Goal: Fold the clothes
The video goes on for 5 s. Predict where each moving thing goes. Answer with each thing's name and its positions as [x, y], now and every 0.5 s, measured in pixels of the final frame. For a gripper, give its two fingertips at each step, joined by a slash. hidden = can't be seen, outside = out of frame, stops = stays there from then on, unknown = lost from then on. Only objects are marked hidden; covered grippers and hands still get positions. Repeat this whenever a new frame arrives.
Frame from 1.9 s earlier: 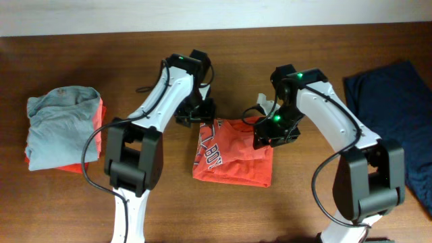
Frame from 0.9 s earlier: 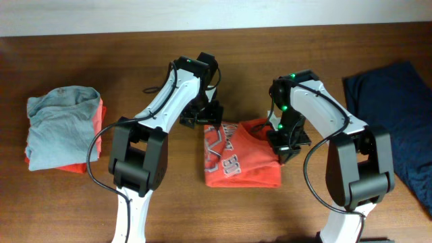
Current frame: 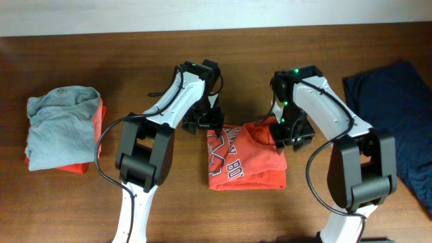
red printed T-shirt: [247, 157] [247, 157] [250, 158] [257, 162] [258, 163] [258, 163] [258, 163] [257, 163] [252, 163] stops
robot's left gripper: [197, 133]/[219, 135] [197, 134]/[219, 135] [197, 134]/[219, 135] [197, 134]/[219, 135] [196, 134]/[218, 136] [198, 114]/[219, 120] [212, 105]/[230, 114] [217, 117]/[234, 127] [213, 156]/[226, 161] [213, 157]/[225, 161] [219, 118]/[240, 129]
robot's right gripper: [280, 155]/[295, 152] [271, 155]/[277, 154] [292, 167]/[292, 167] [299, 184]/[302, 183] [306, 167]/[310, 167] [304, 147]/[309, 147] [299, 166]/[303, 167] [288, 187]/[292, 188] [287, 166]/[293, 167] [290, 153]/[301, 153] [298, 152]/[312, 153]

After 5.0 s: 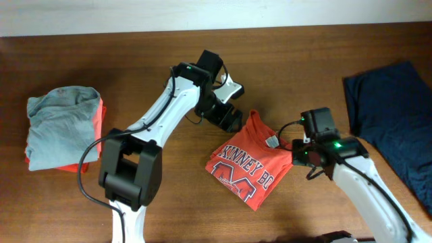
red printed T-shirt: [250, 161] [250, 161] [249, 161] [198, 130] [120, 102] [87, 106] [66, 109] [60, 112] [54, 116] [49, 117] [49, 117]
robot's left gripper: [219, 118]/[240, 129] [232, 134]/[250, 139] [253, 151]/[253, 152] [200, 106]/[202, 107] [114, 86]/[117, 86] [75, 92]/[78, 92] [40, 97]/[43, 96] [35, 111]/[38, 110] [9, 130]/[30, 117] [2, 96]/[23, 80] [90, 61]/[114, 57]
robot's right gripper: [298, 152]/[312, 153] [301, 159]/[316, 160] [302, 161]/[316, 161] [303, 159]/[317, 160] [303, 159]/[318, 160] [303, 160]/[318, 161] [303, 161]/[318, 161] [304, 162]/[318, 163] [304, 163]/[318, 163] [303, 163]/[320, 163] [282, 136]/[308, 135]

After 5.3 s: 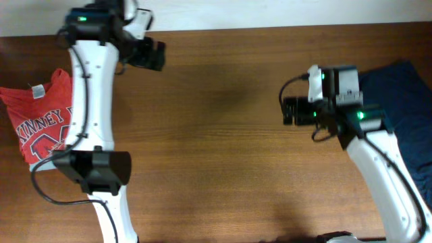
robot's left gripper: [131, 57]/[165, 62] [134, 73]/[168, 80] [115, 68]/[156, 77] [101, 109]/[140, 112] [88, 146]/[131, 147] stops
robot's right gripper: [283, 106]/[316, 104] [286, 110]/[320, 106] [300, 135]/[338, 129] [300, 140]/[338, 135] [300, 142]/[338, 136] [297, 141]/[334, 136] [304, 145]/[342, 139] [309, 159]/[348, 154] [302, 144]/[340, 139] [295, 150]/[330, 145] [295, 150]/[330, 145]

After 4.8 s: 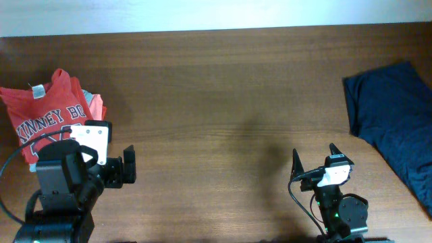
robot's left gripper: [87, 147]/[130, 148] [87, 147]/[130, 148] [87, 147]/[130, 148] [90, 166]/[133, 167] [103, 164]/[143, 166] [103, 149]/[143, 149] [111, 154]/[148, 155] stops

